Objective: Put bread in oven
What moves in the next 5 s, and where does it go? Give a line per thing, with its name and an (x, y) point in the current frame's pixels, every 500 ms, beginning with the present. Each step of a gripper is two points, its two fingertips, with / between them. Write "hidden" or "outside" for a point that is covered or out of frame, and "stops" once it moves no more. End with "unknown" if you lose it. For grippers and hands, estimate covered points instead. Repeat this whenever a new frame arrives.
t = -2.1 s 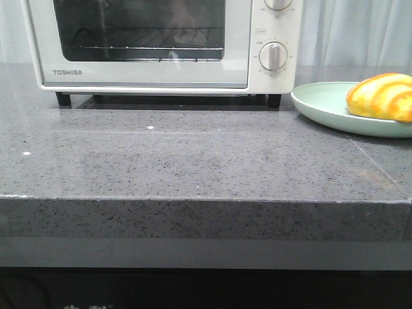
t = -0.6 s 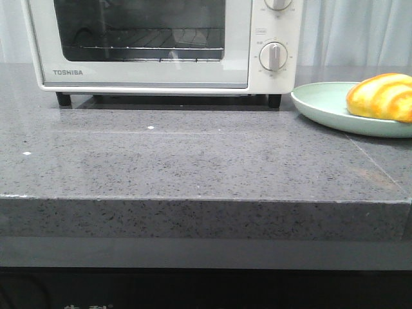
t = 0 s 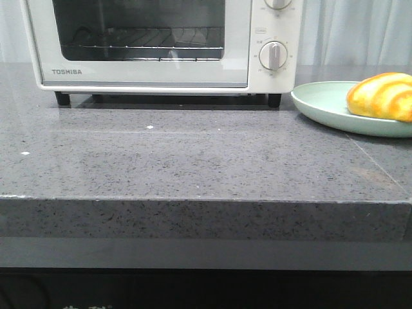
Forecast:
toaster oven glass door: (140, 32) (140, 32) (140, 32) (140, 32) (137, 53) (132, 79) (129, 101) (130, 109) stops
robot's left gripper: outside outside outside outside outside (113, 56)/(113, 56) (112, 106)/(112, 106) (96, 44)/(96, 44) outside outside outside
robot's right gripper: outside outside outside outside outside outside outside outside outside outside (389, 50)/outside

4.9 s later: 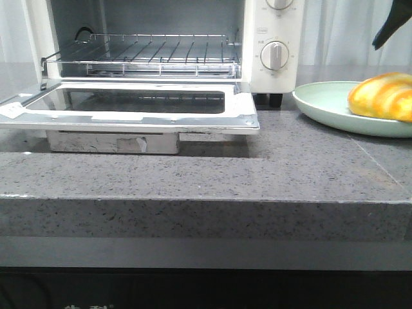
yellow croissant bread: (387, 98) (387, 98) (387, 97) (392, 60) (257, 34) (156, 26) (162, 37) stops
robot's right gripper: (390, 39)/outside (382, 69)/outside (389, 75)/outside outside (250, 11)/(281, 39) outside/(187, 13) (164, 14)/(186, 34) (158, 5)/(191, 36) outside outside outside

